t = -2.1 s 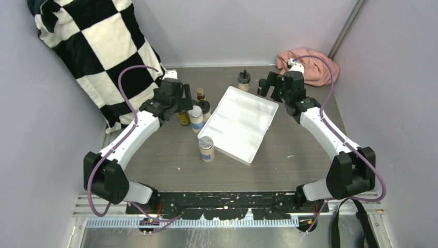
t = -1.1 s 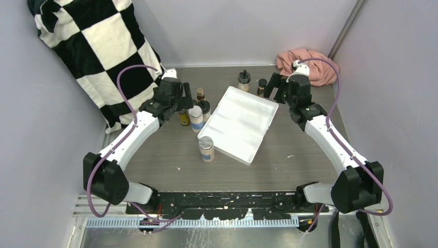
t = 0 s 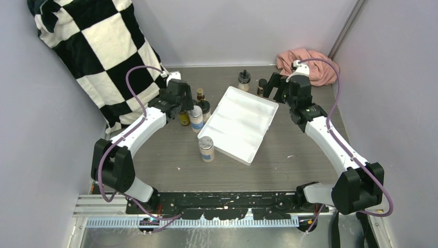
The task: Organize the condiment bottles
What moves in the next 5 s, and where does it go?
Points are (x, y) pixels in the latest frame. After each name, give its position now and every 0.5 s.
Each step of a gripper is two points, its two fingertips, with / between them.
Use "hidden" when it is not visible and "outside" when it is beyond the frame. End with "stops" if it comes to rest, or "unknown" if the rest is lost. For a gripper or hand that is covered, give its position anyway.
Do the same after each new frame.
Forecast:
olive-yellow oil bottle: (183, 114) (183, 114) (183, 114) (183, 114) (183, 114) (181, 114) (177, 111) (175, 103) (178, 95) (182, 92) (192, 94)
robot's left gripper: (172, 106)/(188, 104) (174, 106)/(186, 104) (176, 106)/(184, 105) (177, 106)/(183, 105) (177, 106)/(182, 105) (175, 107)/(181, 106) (171, 103)/(177, 102) (168, 94)/(174, 93) (168, 84)/(175, 84) (177, 81)/(184, 82) (186, 83)/(193, 84)

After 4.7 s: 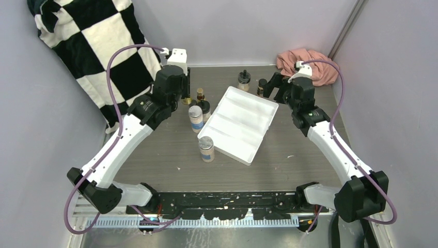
olive-yellow oil bottle: (185, 93) (197, 94) (209, 95) (223, 93) (232, 88) (240, 89) (243, 88) (242, 87) stops
robot's left gripper: (180, 82)/(187, 83) (192, 83)/(199, 85) (209, 86)/(215, 89) (226, 79)/(232, 82) (230, 76)/(235, 78) (240, 77)/(244, 79) (241, 77)/(246, 80) (241, 78)/(245, 81) stops
robot's right gripper: (264, 86)/(283, 90) (267, 86)/(286, 90) (274, 85)/(293, 92) (280, 83)/(298, 92) (282, 81)/(299, 91) (283, 78)/(299, 89) (281, 78)/(297, 89) stops

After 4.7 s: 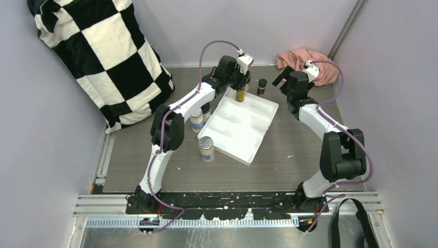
robot's left gripper: (240, 80)/(244, 84) (240, 80)/(245, 84) (238, 78)/(248, 84) (225, 68)/(238, 73) (200, 66)/(215, 67) (192, 79)/(204, 79) (194, 91)/(206, 90) (194, 95)/(205, 95) (195, 93)/(205, 93) stops

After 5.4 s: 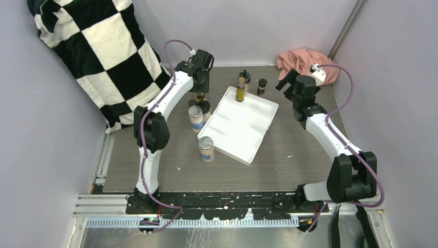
yellow-labeled sauce bottle: (201, 99) (202, 97) (202, 97) (201, 90) (204, 83) (212, 84) (227, 88) (240, 94) (251, 96) (257, 97) (258, 98)
robot's left gripper: (197, 92)/(204, 92) (198, 91)/(204, 91) (198, 91)/(203, 91) (197, 82)/(203, 82) (200, 75)/(206, 76) (207, 74)/(213, 75) (218, 75)/(224, 76) (236, 85)/(242, 87) (248, 88)/(253, 91) (255, 90)/(260, 93) (257, 91)/(261, 94)
robot's right gripper: (281, 82)/(297, 92) (281, 82)/(297, 93) (282, 82)/(298, 93) (296, 75)/(312, 87) (302, 74)/(318, 86) (304, 72)/(320, 84) (305, 72)/(321, 84) stops

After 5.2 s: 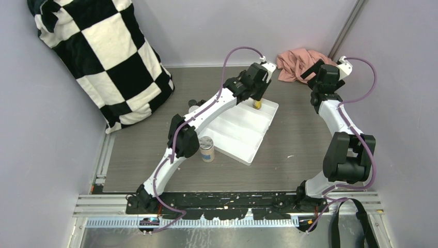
robot's left gripper: (257, 92)/(261, 95) (258, 89)/(262, 92) (257, 93)/(261, 96) (256, 93)/(262, 96) (256, 89)/(265, 94) (256, 89)/(265, 94) (246, 75)/(260, 81) (229, 63)/(244, 68) (236, 70)/(252, 75) (235, 67)/(251, 72) (216, 69)/(229, 69)
robot's right gripper: (308, 73)/(322, 86) (308, 73)/(322, 86) (307, 74)/(320, 87) (305, 75)/(319, 88) (305, 76)/(319, 88) (305, 76)/(318, 88) (301, 70)/(315, 82) (294, 68)/(309, 79) (292, 68)/(307, 79) stops

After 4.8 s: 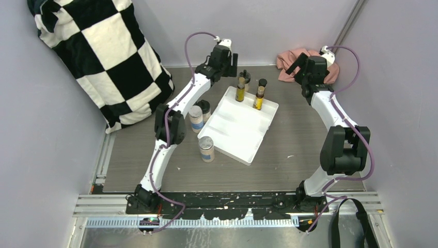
robot's left gripper: (221, 69)/(235, 70) (218, 70)/(231, 70) (220, 76)/(232, 76) (217, 68)/(229, 67) (210, 67)/(222, 65) (207, 71)/(219, 69) (205, 71)/(217, 68) (206, 71)/(217, 68) (206, 72)/(218, 69) (208, 73)/(223, 70) (211, 74)/(228, 74)
robot's right gripper: (290, 69)/(306, 79) (290, 69)/(305, 79) (287, 70)/(304, 80) (259, 64)/(279, 66) (241, 79)/(260, 77) (234, 81)/(252, 78) (232, 82)/(248, 79) (234, 82)/(245, 80) (238, 82)/(244, 80) (238, 81)/(244, 80) (241, 77)/(247, 76)

